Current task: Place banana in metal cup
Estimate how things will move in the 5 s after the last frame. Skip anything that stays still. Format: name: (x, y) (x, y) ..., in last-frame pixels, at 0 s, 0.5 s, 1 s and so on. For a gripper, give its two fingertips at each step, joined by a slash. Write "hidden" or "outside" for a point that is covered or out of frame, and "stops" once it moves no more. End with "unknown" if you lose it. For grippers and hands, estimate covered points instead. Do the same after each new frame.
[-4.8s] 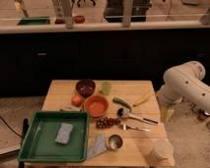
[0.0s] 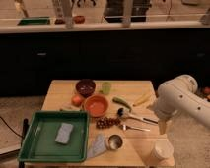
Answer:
robot's right gripper: (163, 135)/(149, 112) (162, 139)/(149, 115) (160, 138)/(147, 115) (156, 127)/(144, 106) (152, 118)/(140, 98) (148, 111)/(137, 93) (147, 111)/(136, 94) (147, 108)/(136, 93) (149, 109)/(139, 93) (150, 110)/(139, 95) (151, 113)/(140, 98)

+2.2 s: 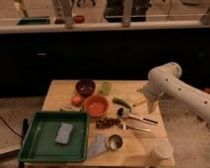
yellow banana: (142, 100) (142, 100) (142, 100) (142, 100) (142, 100) (142, 100) (142, 100) (142, 102) (142, 105) (141, 107) (141, 109)
robot's right gripper: (150, 114)/(139, 95) (148, 111)/(136, 94) (148, 110)/(136, 94) (148, 107)/(137, 92) (150, 111)/(139, 95) (150, 110)/(139, 95) (150, 112)/(140, 98) (151, 112)/(143, 101) (149, 110)/(147, 106) (150, 108)/(149, 106) (150, 108)/(149, 106)

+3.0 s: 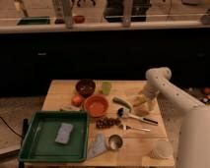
yellow banana: (142, 100) (142, 102) (142, 105) (141, 107) (141, 109) (141, 112) (141, 114) (140, 116) (140, 119) (140, 121) (140, 123)
robot's right gripper: (150, 112)/(140, 98) (151, 112)/(143, 101) (149, 110)/(147, 106) (150, 108)/(149, 106) (150, 108)/(149, 106) (151, 108)/(150, 106) (152, 109)/(151, 107) (151, 113)/(150, 111) (150, 119)/(148, 116) (147, 122)/(146, 121) (143, 126)/(142, 124)

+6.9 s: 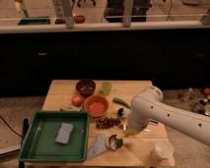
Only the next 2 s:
yellow banana: (126, 133) (124, 133) (121, 134) (118, 136) (116, 138)
robot's right gripper: (132, 135)/(131, 133) (130, 134)/(129, 133) (126, 135)/(125, 134) (123, 136)/(121, 135) (119, 139)/(118, 138)

